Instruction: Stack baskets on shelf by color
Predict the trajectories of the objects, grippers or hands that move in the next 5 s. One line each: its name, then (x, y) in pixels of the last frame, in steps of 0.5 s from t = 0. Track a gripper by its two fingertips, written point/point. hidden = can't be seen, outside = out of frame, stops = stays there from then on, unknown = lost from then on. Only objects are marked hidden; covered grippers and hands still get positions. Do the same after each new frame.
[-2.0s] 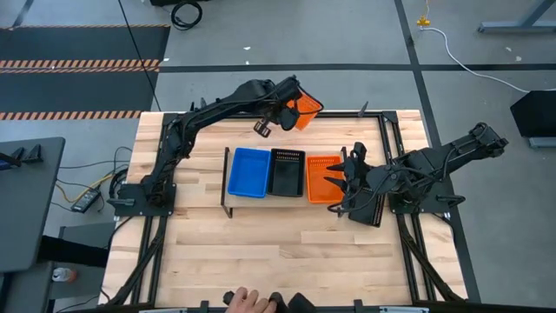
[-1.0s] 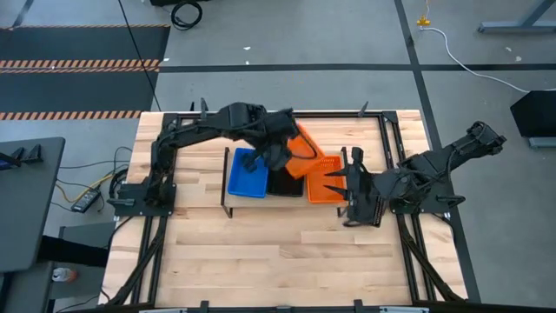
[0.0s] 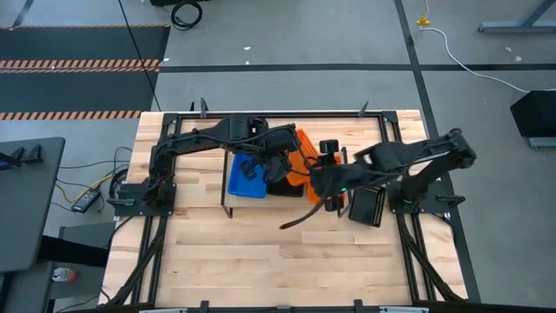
orange plastic basket: (301, 157) (301, 160) (313, 165) (325, 169) (327, 176) stops
robot's left gripper: (281, 161)/(280, 161) (283, 162)/(283, 163) (288, 137)/(283, 145) (272, 112)/(270, 126) (267, 106)/(268, 117) (270, 104)/(271, 115) (280, 100)/(281, 110) (266, 101)/(267, 109) (271, 105)/(271, 110) (290, 103)/(291, 109) (290, 106)/(291, 112)
robot's right gripper: (310, 182)/(309, 169) (311, 183)/(310, 176) (325, 178)/(325, 178) (330, 191)/(330, 190) (326, 206)/(326, 205) (326, 204)/(326, 200) (336, 204)/(337, 198) (344, 220)/(346, 214) (368, 236)/(371, 230) (368, 234)/(375, 221) (369, 232)/(373, 222)

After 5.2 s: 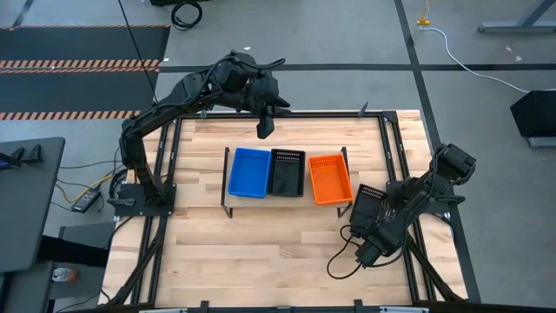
black plastic basket: (368, 208) (354, 229) (335, 247) (308, 247) (287, 221) (285, 182) (290, 167) (291, 168) (288, 173) stops
robot's left gripper: (290, 106)/(290, 113) (292, 111)/(293, 117) (295, 121)/(296, 127) (283, 114)/(284, 120) (264, 122)/(264, 127) (249, 126)/(249, 132) (241, 126)/(242, 132) (240, 129)/(241, 135) (238, 133)/(239, 139) (238, 129)/(239, 135) (239, 134)/(240, 139)
robot's right gripper: (369, 232)/(370, 229) (361, 249)/(362, 249) (335, 274)/(335, 274) (318, 287)/(318, 286) (295, 258)/(295, 258) (286, 201)/(286, 200) (292, 194)/(292, 193) (292, 195)/(293, 191) (292, 197)/(293, 190) (301, 196)/(302, 189) (327, 228)/(328, 221)

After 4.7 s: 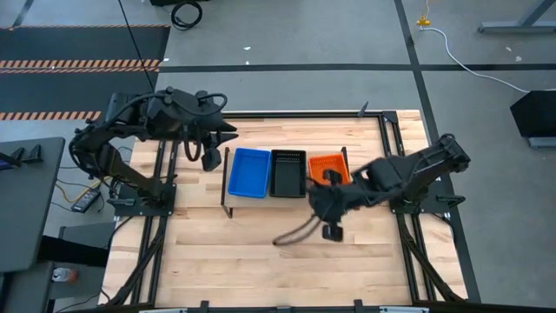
orange plastic basket: (330, 178) (330, 178) (330, 176) (330, 175) (330, 174) (330, 174) (330, 174) (330, 174) (329, 171) (328, 167) (328, 166)
orange plastic basket: (330, 179) (330, 179) (330, 177) (330, 175) (330, 175) (330, 175) (330, 175) (330, 175) (329, 172) (328, 168) (328, 168)
robot's left gripper: (237, 130)/(239, 135) (241, 135)/(243, 141) (246, 136)/(247, 142) (246, 137)/(247, 143) (254, 148)/(254, 150) (215, 154)/(215, 154) (207, 165)/(207, 166) (211, 177)/(211, 177) (218, 183)/(218, 183) stops
robot's right gripper: (310, 215)/(311, 208) (326, 230)/(327, 223) (320, 213)/(322, 206) (318, 216)/(320, 209) (312, 191)/(313, 185) (327, 163)/(327, 162) (340, 164)/(340, 164) (347, 173)/(347, 173) (348, 183)/(348, 183) (348, 186)/(348, 186) (348, 188)/(348, 187)

